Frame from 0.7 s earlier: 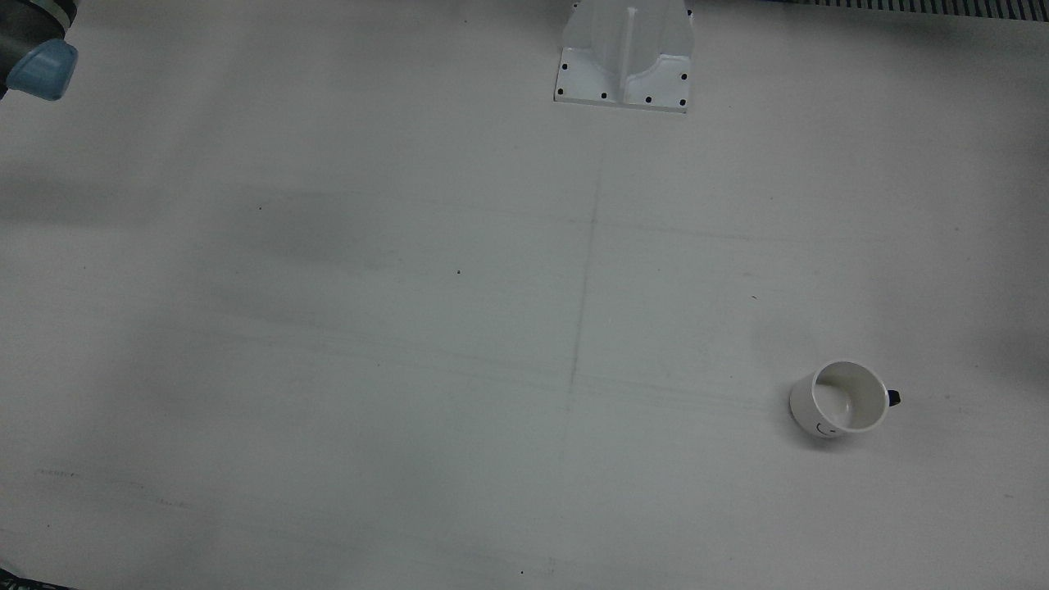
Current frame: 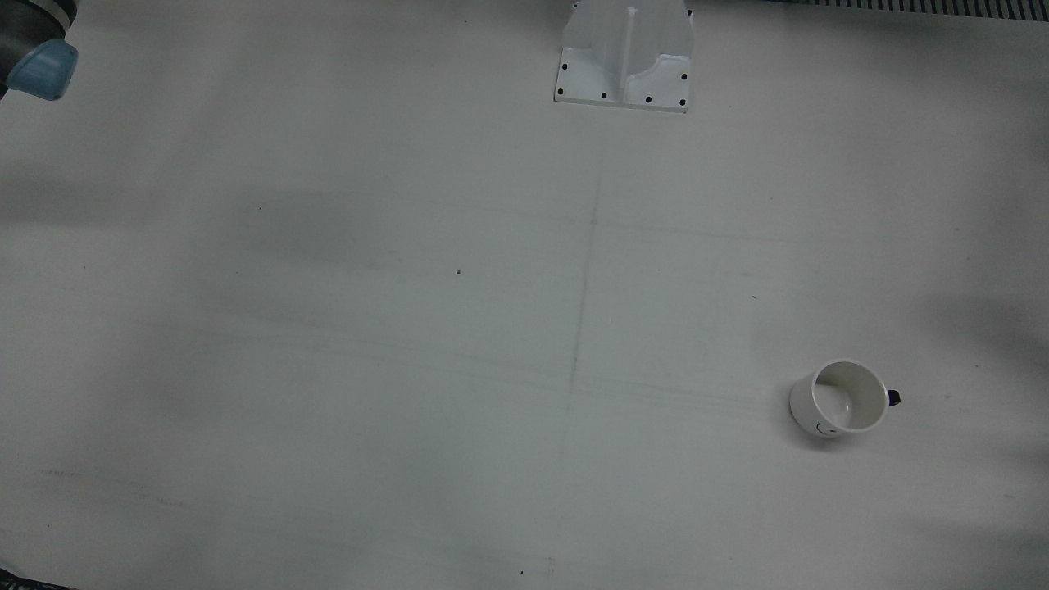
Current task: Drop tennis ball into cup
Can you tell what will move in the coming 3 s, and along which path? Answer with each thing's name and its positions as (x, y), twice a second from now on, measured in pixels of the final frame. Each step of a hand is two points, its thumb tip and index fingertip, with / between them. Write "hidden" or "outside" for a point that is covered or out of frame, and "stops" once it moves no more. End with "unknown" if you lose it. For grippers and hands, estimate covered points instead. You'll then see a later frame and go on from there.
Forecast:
yellow tennis ball: hidden hidden (985, 452) (934, 431) (883, 410) (839, 392) (839, 397)
robot hand: outside outside (951, 414)/(934, 444) (929, 388)/(898, 443) (908, 361)/(863, 442) (899, 344)/(846, 453) (954, 373)/(930, 530)

